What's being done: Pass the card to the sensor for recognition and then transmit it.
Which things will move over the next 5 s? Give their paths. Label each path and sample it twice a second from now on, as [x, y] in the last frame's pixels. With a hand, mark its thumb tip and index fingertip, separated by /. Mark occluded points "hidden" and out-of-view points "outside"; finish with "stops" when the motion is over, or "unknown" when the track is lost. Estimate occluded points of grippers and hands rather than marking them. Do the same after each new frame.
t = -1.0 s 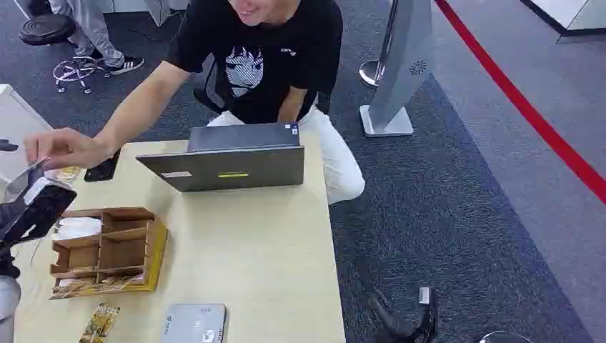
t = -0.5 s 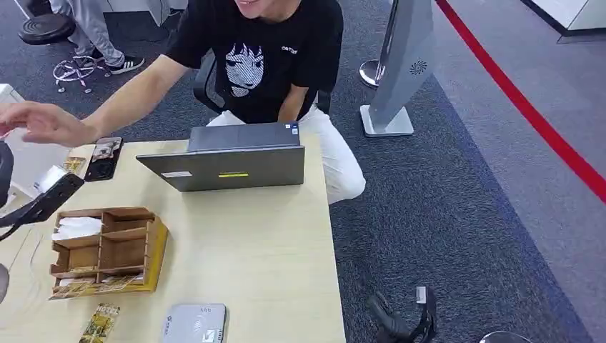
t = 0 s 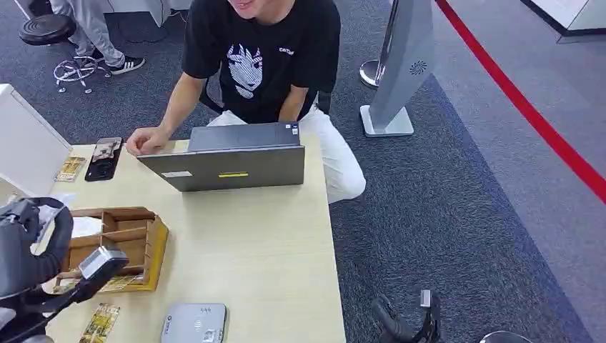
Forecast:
white ID card: [57, 205] [126, 250] [178, 294] [199, 307] [184, 295] [107, 244] [43, 192] [88, 165] [111, 155] stops
left robot hand: [61, 210]/[57, 202] [128, 254]/[124, 244] [189, 292]/[187, 283] [208, 309]/[207, 300] [193, 292]/[192, 283] [116, 243]/[113, 234] [43, 205]/[36, 188] [45, 238]/[23, 178] [139, 275]/[122, 211] [135, 296]/[134, 233] [129, 301]/[128, 240]
right robot hand: [382, 297]/[374, 303] [386, 293]/[377, 299] [386, 288]/[378, 295] [382, 283]/[373, 290] [381, 284]/[372, 291] [379, 288]/[371, 295] stops
human hand: [143, 152]/[134, 154] [142, 152]/[133, 155] [141, 152]/[133, 155] [143, 152]/[134, 155] [145, 152]/[135, 155] [92, 171]/[79, 178] [48, 185]/[33, 192] [89, 156]/[82, 153] [127, 158]/[111, 156] [151, 152]/[143, 153] [150, 152]/[142, 153]

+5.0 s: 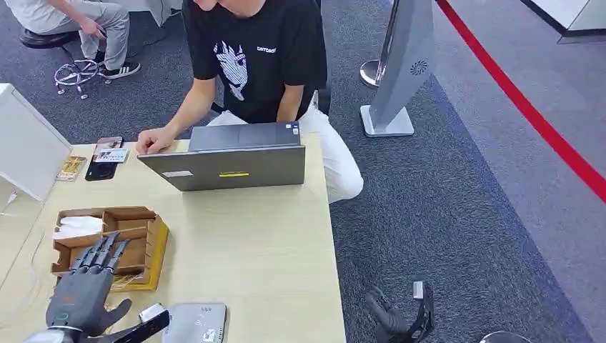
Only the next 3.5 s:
yellow printed card: [117, 282] [117, 281] [117, 279] [97, 258] [43, 195] [20, 160] [63, 162] [67, 171]
left robot hand: [129, 301]/[128, 240] [124, 293]/[123, 254] [118, 284]/[118, 268] [100, 262]/[98, 251] [42, 205]/[39, 194] [4, 185]/[4, 169] outside outside
human hand: [150, 152]/[142, 153] [132, 179]/[120, 181] [113, 207]/[97, 209] [96, 210]/[85, 215] [34, 186]/[48, 204] [16, 156]/[17, 165] [68, 151]/[59, 156] [80, 163]/[65, 165]

